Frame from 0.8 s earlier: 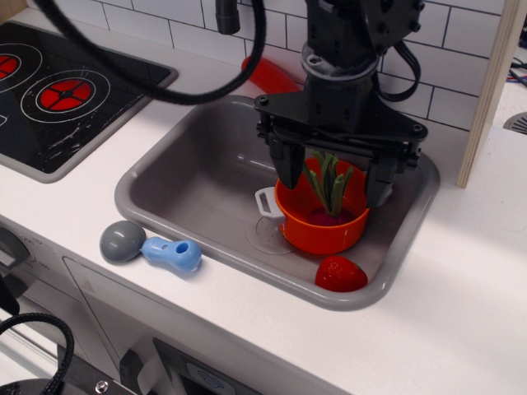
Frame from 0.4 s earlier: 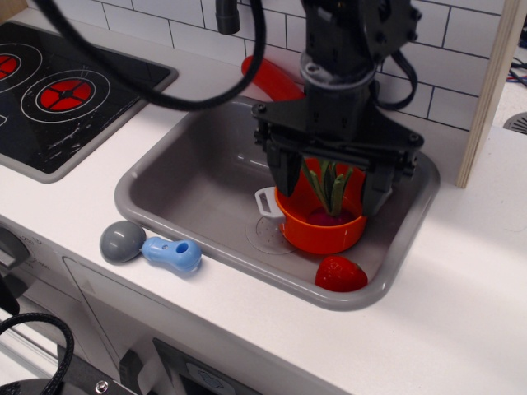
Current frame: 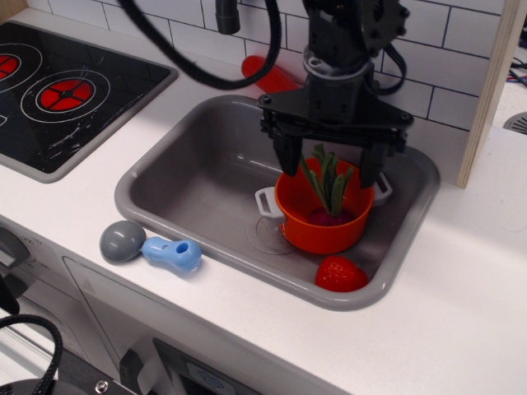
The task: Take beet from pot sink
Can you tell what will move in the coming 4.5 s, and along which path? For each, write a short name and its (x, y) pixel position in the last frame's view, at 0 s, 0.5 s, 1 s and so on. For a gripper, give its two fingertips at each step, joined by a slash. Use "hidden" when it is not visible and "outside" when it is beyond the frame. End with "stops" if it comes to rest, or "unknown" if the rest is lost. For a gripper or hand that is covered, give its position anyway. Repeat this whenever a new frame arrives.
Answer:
purple toy beet with green leaves: (329, 200) (330, 200) (330, 201) (333, 196) (338, 167) (306, 143) (255, 145) (239, 156) (236, 170) (236, 175)
black robot gripper: (290, 175)/(367, 187) (306, 176)/(367, 185) (321, 176)/(367, 183) (334, 170)/(361, 174) (334, 133)/(351, 134) (294, 105)/(311, 103) (245, 113)/(261, 112) (227, 126)/(247, 127) (221, 138)/(249, 139) (210, 142)/(259, 146)

